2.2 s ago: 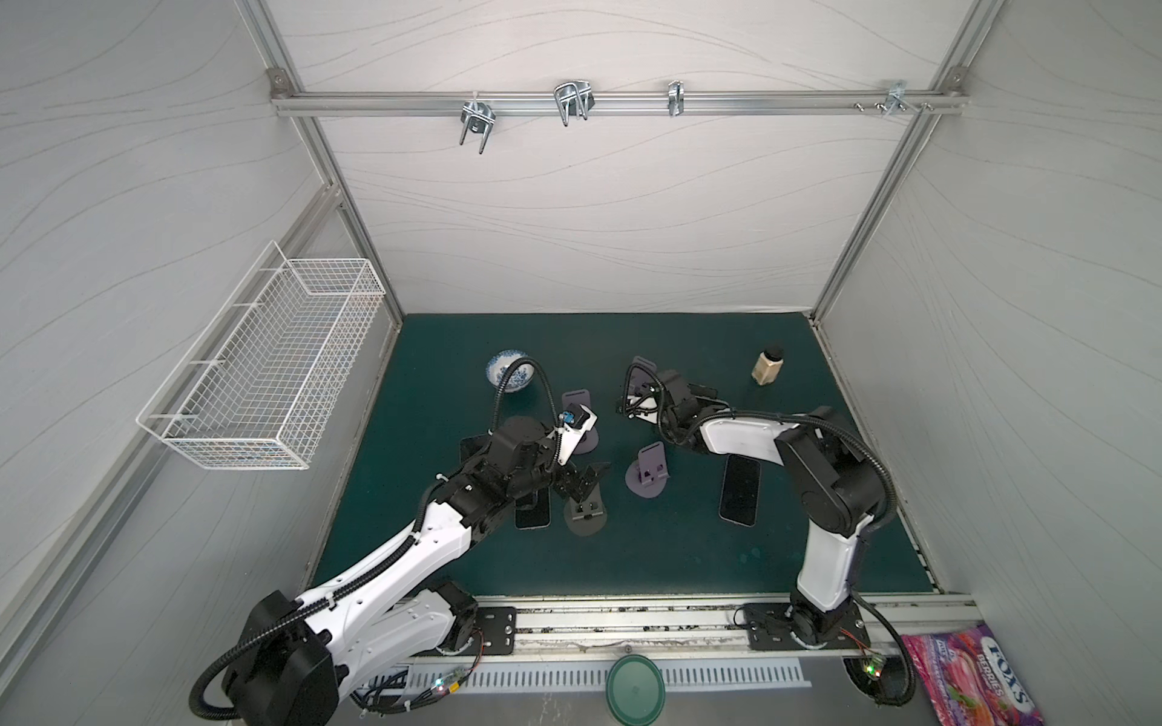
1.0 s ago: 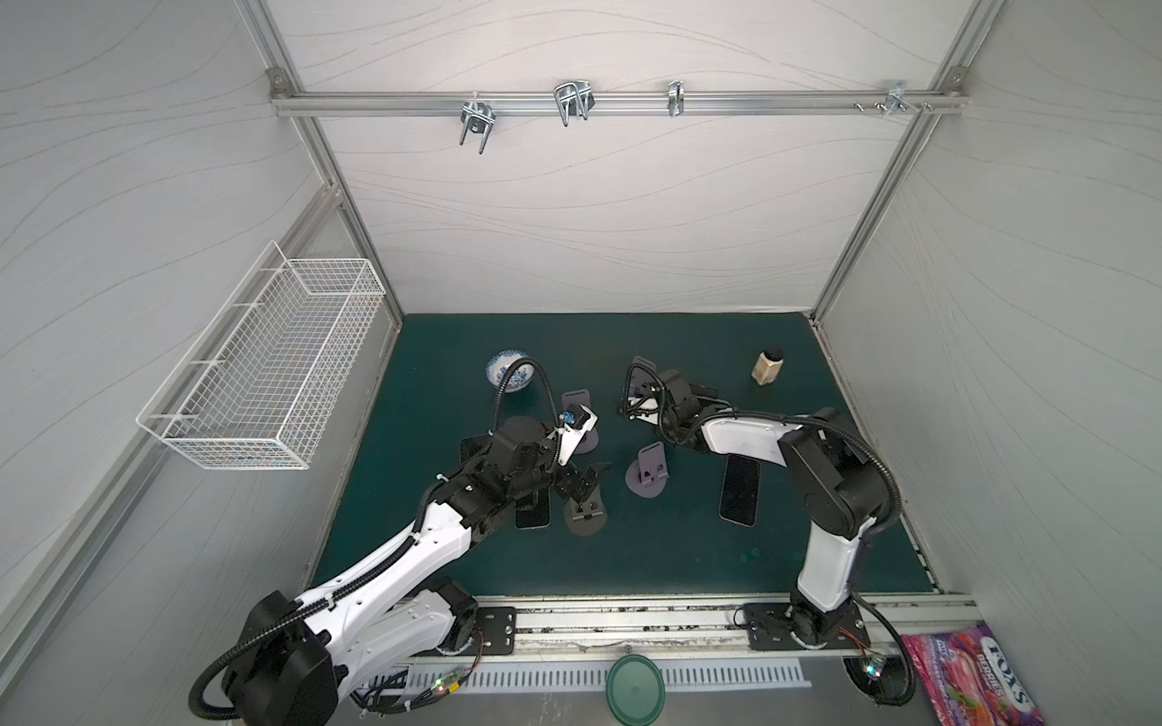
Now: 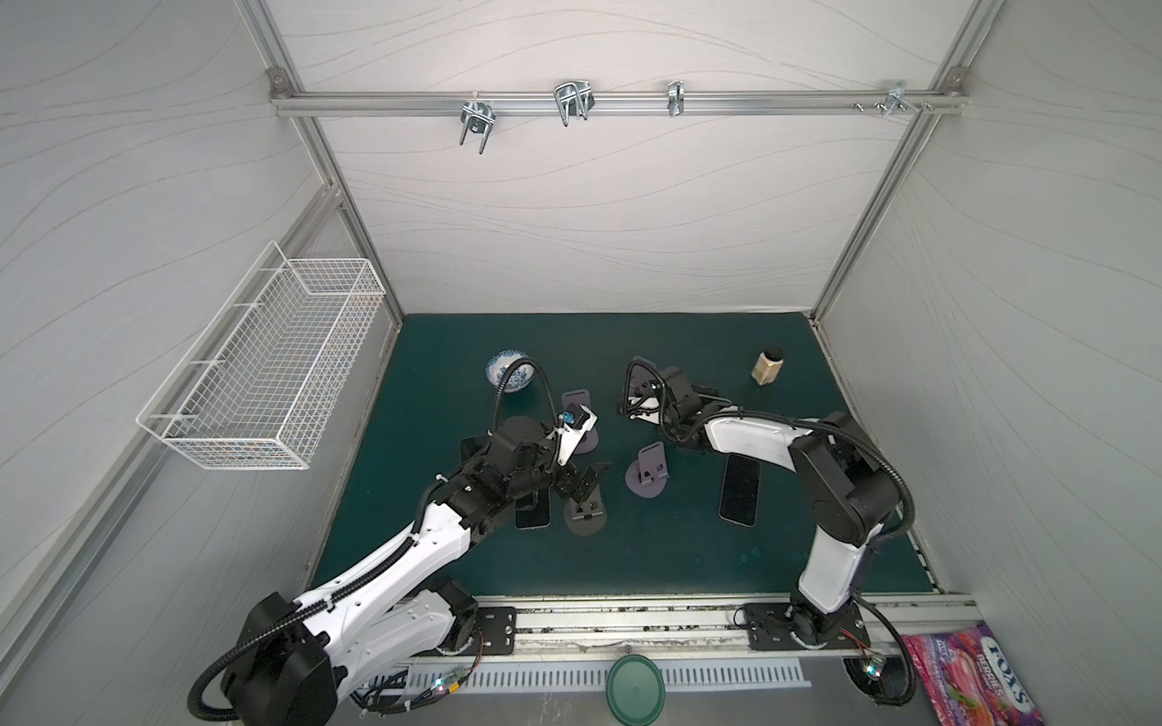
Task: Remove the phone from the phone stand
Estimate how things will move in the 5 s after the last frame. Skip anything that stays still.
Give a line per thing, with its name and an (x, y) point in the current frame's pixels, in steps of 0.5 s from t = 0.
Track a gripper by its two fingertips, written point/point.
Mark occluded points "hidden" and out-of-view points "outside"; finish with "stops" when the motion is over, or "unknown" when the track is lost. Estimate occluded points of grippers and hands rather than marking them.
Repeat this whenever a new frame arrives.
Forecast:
black smartphone: (697, 410) hidden hidden hidden hidden hidden hidden hidden (745, 434) (746, 448) (748, 462)
left gripper: (608, 466)/(590, 503) (608, 466)/(590, 503) (608, 466)/(590, 503) (609, 466)/(590, 503) (611, 465)/(592, 501) (615, 460)/(595, 495) (619, 455)/(598, 488) (627, 451)/(605, 484) (641, 451)/(617, 484) (650, 455)/(626, 486) (660, 458)/(634, 488)
right gripper: (683, 399)/(715, 403) (683, 399)/(715, 403) (685, 400)/(718, 403) (687, 401)/(720, 405) (691, 401)/(724, 404) (698, 400)/(732, 402) (704, 398)/(740, 399) (712, 402)/(750, 400) (720, 414)/(760, 409) (721, 427)/(763, 422) (722, 440)/(765, 436)

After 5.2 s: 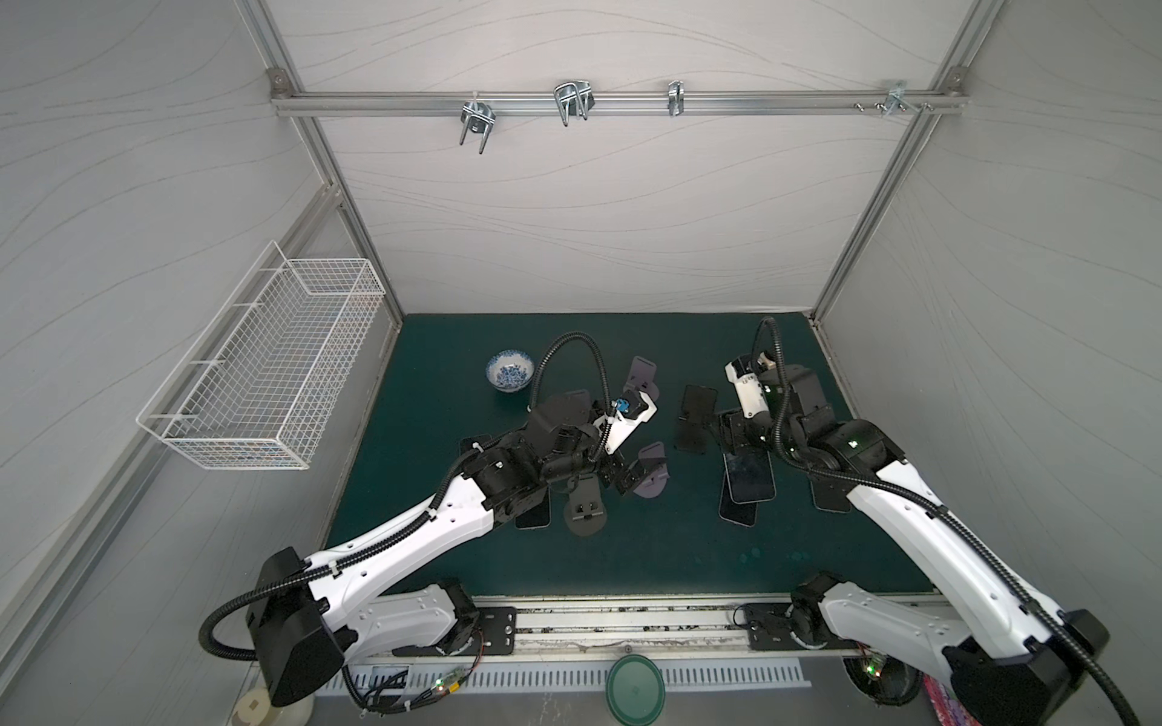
black smartphone: (748, 466) (743, 480) (736, 495) (725, 495) (715, 496) (709, 497) (705, 498) stops
left gripper: (663, 459)/(637, 488) (663, 460)/(637, 489) (663, 461)/(636, 490) (662, 462)/(633, 491) (660, 463)/(629, 492) (656, 468)/(625, 497) (653, 476)/(621, 504) stops
right gripper: (723, 445)/(766, 441) (718, 458)/(763, 455) (712, 471)/(756, 469) (703, 473)/(745, 471) (695, 474)/(734, 472) (689, 475)/(727, 474) (685, 477)/(723, 475) stops

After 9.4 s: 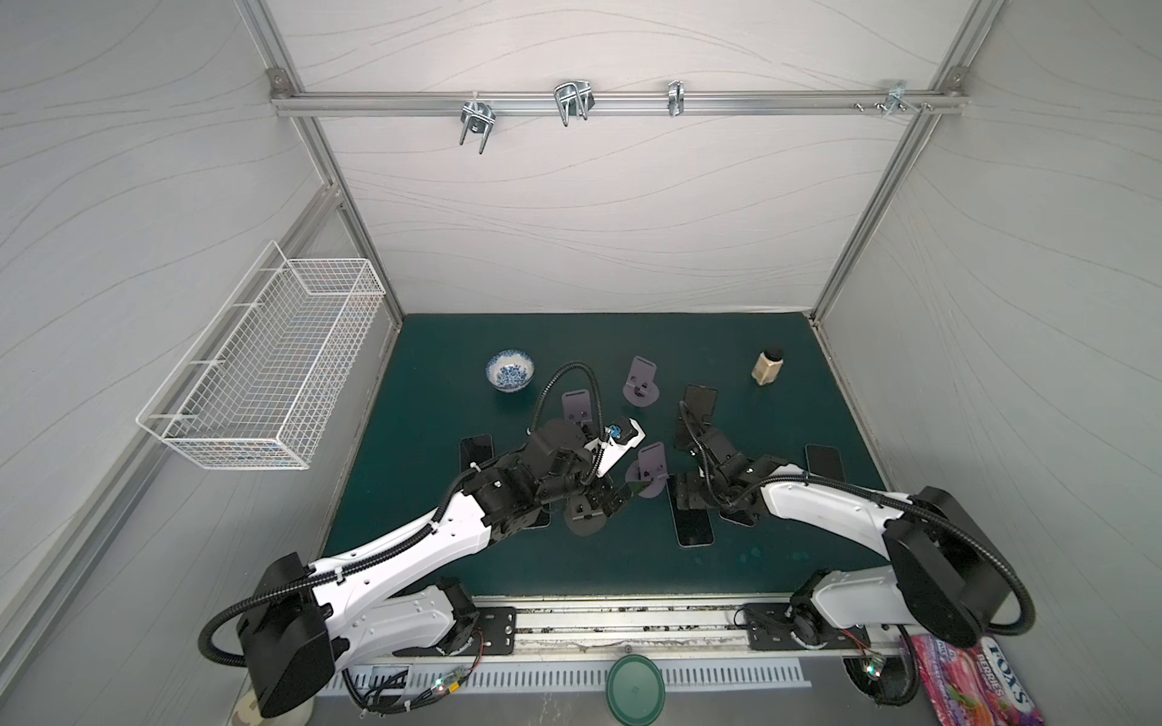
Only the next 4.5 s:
left gripper: (652, 481)/(619, 508) (641, 474)/(610, 505) (585, 457)/(574, 479) (525, 405)/(527, 430) (493, 420)/(498, 442) (489, 427)/(494, 448) (493, 420)/(499, 441) stops
right gripper: (675, 494)/(719, 497) (685, 492)/(723, 499) (697, 486)/(726, 499) (732, 448)/(755, 461) (735, 439)/(748, 456) (736, 418)/(740, 440) stops

